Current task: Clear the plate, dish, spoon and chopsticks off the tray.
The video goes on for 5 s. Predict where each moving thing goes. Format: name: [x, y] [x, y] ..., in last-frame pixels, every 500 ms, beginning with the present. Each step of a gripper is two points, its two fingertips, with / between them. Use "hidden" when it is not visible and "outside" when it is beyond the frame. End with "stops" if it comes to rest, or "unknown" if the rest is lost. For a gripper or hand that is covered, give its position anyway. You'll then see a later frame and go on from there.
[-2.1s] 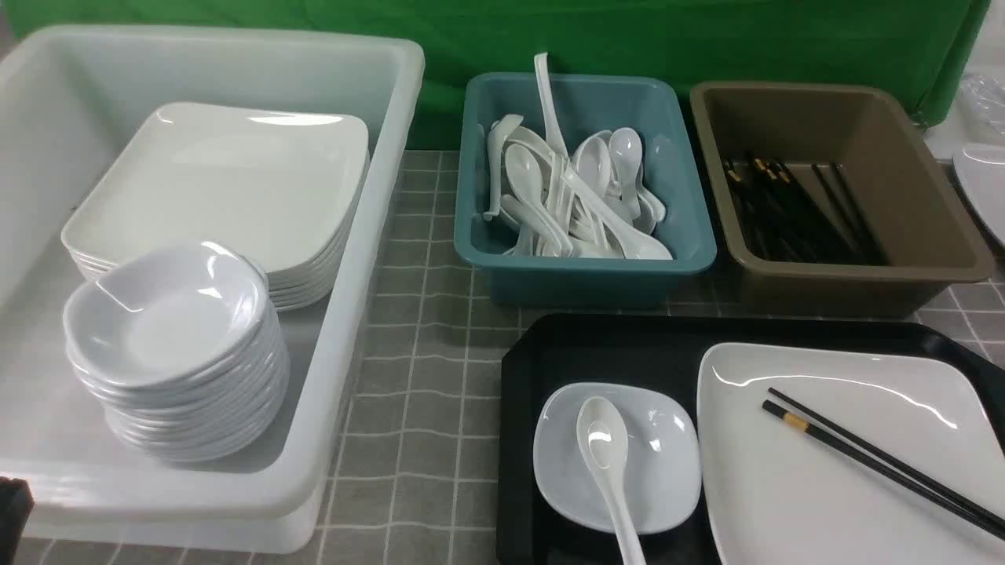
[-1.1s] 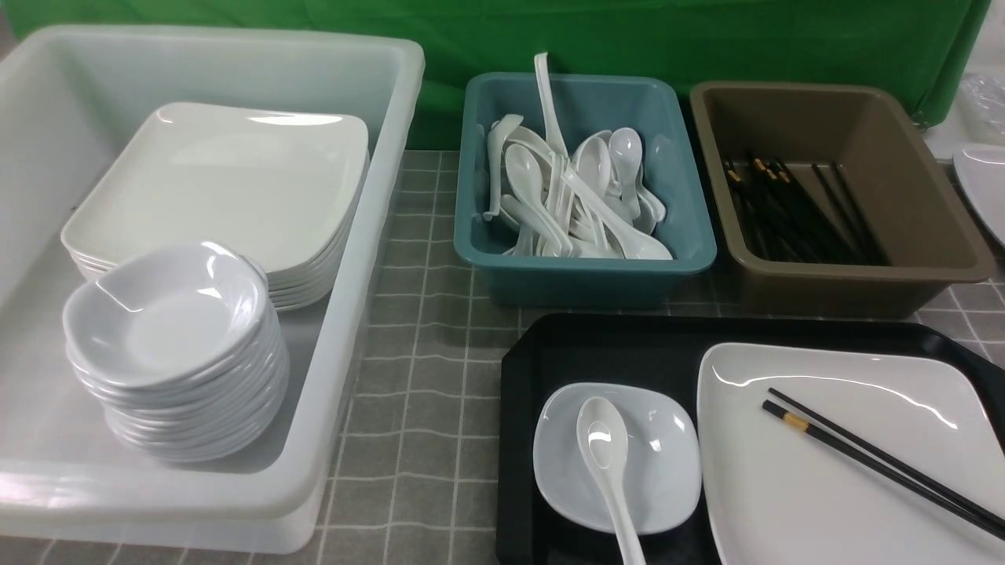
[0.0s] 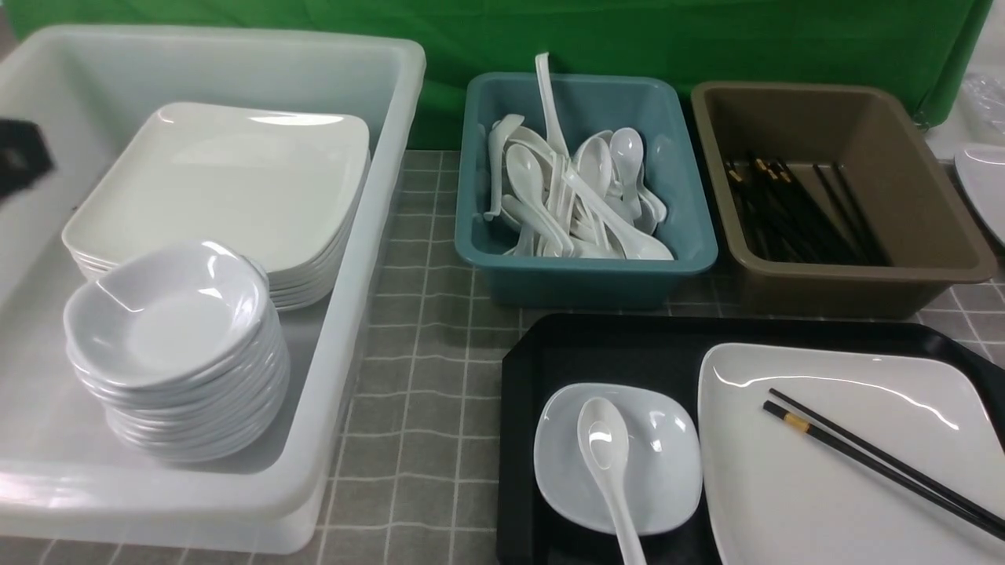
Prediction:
black chopsticks with gold bands: [890, 465] [890, 465] [890, 465] [904, 405] [922, 330] [888, 182] [835, 155] [768, 210] stops
white soup spoon: [609, 476] [609, 476] [609, 476] [609, 476] [609, 476] [609, 476] [609, 476] [609, 476] [616, 456] [627, 424] hidden
robot's left gripper: [52, 161]/[53, 161] [400, 336]/[400, 336] [562, 460]/[563, 460] [614, 373]/[614, 373] [652, 286]/[652, 286] [683, 146]/[683, 146] [608, 386]/[608, 386] [601, 479]/[649, 512] [598, 492]/[651, 519] [651, 399]/[660, 403] [610, 113]/[621, 116]
robot's right gripper: outside [990, 440]/[992, 439] [857, 479]/[912, 451] [867, 474]/[881, 468] [894, 330]/[911, 324] [907, 54]/[926, 52] [872, 138]/[928, 136] outside outside outside outside

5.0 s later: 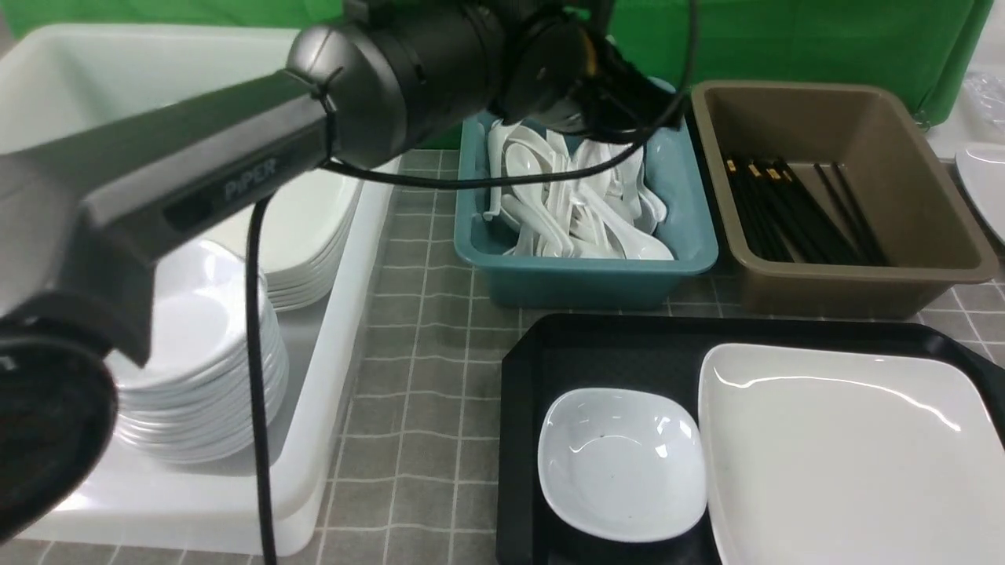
small white dish: [622, 465] [622, 465] [622, 465] [622, 465] [633, 409] [458, 269] [228, 188] [143, 285] [157, 308] [165, 309] hidden
robot's left gripper: [610, 113]/[621, 116] [510, 232]/[557, 248] [580, 401]/[585, 405] [559, 389]/[595, 425] [574, 407]/[586, 417] [475, 147]/[480, 147] [85, 213]/[90, 210] [48, 307]/[73, 294] outside/[38, 170] [545, 320]/[545, 320] [690, 355]/[737, 376]
robot's right gripper: outside outside outside outside outside outside [825, 319]/[828, 317] [562, 305]/[564, 302] [735, 260]/[738, 257] [999, 406]/[1002, 405] outside

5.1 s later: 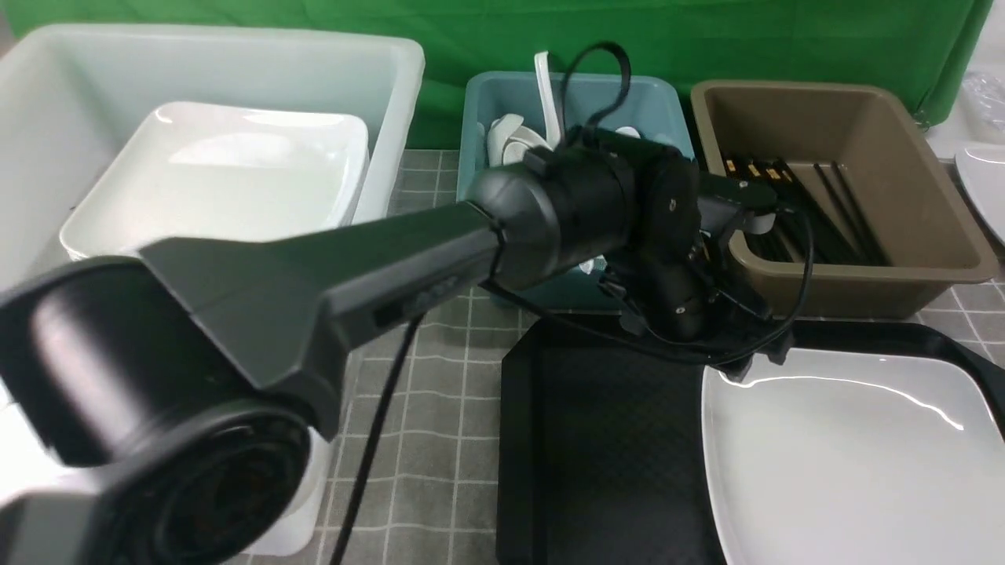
large white square plate: [865, 471] [865, 471] [867, 470] [840, 452] [746, 333] [564, 113] [236, 37] [220, 126] [216, 164] [217, 180] [217, 180]
robot's left gripper: [695, 351]/[747, 373] [704, 365]/[755, 386] [732, 389]/[752, 395] [737, 332]/[741, 334] [695, 226]/[699, 228] outside outside [70, 107]/[72, 104] [24, 186]/[60, 165] outside/[12, 95] outside
robot's right gripper: outside outside outside outside outside [927, 163]/[932, 160] [568, 76]/[572, 73] [403, 6]/[408, 4] [401, 15]/[406, 12] [586, 15]/[593, 12] outside

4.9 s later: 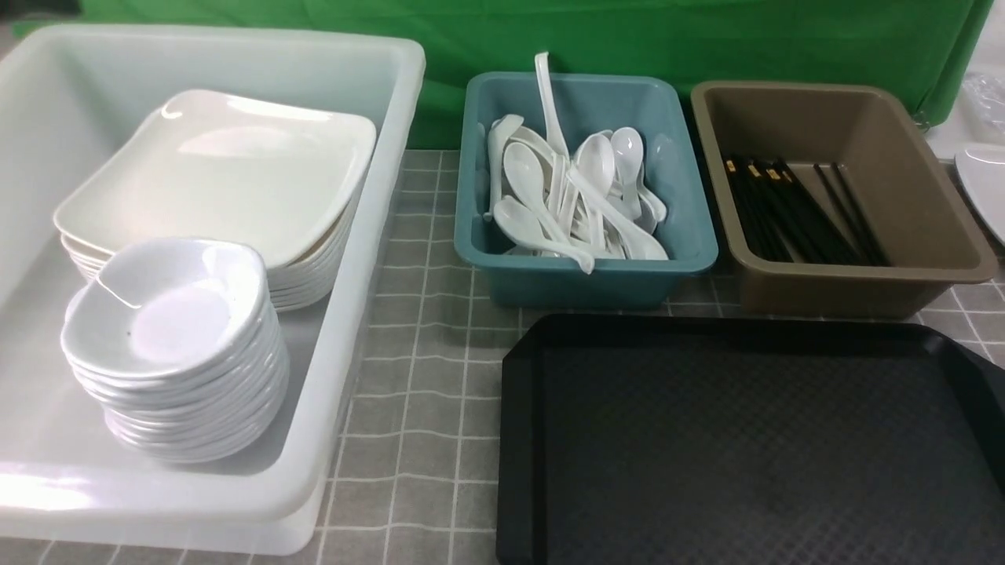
robot's left gripper: outside [51, 89]/[52, 89] [106, 206]/[106, 206] [128, 245]/[129, 245] [151, 46]/[152, 46] outside outside outside [4, 478]/[5, 478] [14, 496]/[15, 496] [14, 497]/[15, 497]

